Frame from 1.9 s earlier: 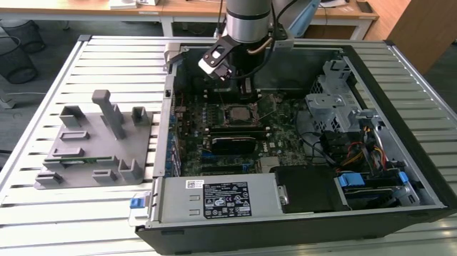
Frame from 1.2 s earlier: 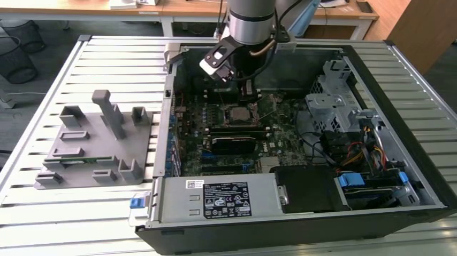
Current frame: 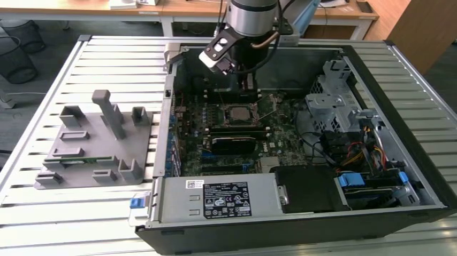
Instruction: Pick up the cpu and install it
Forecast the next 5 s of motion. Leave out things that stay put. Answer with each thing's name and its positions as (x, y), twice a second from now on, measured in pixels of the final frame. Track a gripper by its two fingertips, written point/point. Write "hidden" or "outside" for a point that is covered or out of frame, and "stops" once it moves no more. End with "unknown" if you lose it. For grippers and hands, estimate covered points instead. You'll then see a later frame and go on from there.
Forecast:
gripper: (242, 103)/(242, 103) (243, 106)/(243, 106) (244, 106)/(244, 106) (247, 105)/(247, 105) (249, 104)/(249, 104) (252, 104)/(252, 103) (253, 104)/(253, 104) (256, 103)/(256, 103) (259, 103)/(259, 103) (262, 103)/(262, 103) (263, 103)/(263, 103)

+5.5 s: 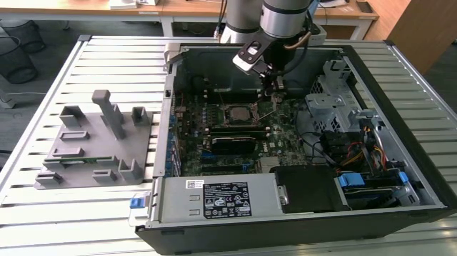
gripper: (265, 103)/(265, 103) (267, 102)/(267, 102) (269, 102)/(269, 102) (272, 102)/(272, 101) (274, 101)/(274, 101) (277, 101)/(277, 101) (278, 101)/(278, 101) stops

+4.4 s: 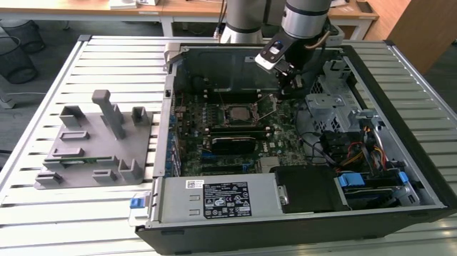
gripper: (281, 101)/(281, 101) (281, 103)/(281, 103) (280, 104)/(280, 104) (279, 104)/(279, 104) (277, 103)/(276, 103) (275, 102)/(275, 102) (273, 102)/(273, 102) (271, 103)/(271, 102) (270, 103)/(270, 103) (267, 103)/(267, 103) (265, 103)/(265, 103)

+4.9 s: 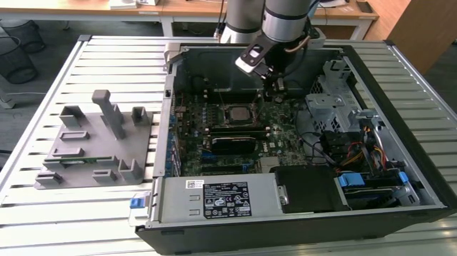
metal CPU socket cover frame: (257, 105) (252, 108) (246, 110) (241, 112) stops
gripper: (266, 103)/(266, 103) (263, 103)/(263, 103) (261, 103)/(261, 103) (258, 103)/(258, 103) (253, 104)/(253, 104) (247, 105)/(247, 105) (243, 106)/(243, 106) (240, 108)/(240, 108) (237, 110)/(237, 109) (233, 111)/(233, 111) (232, 112)/(232, 112)

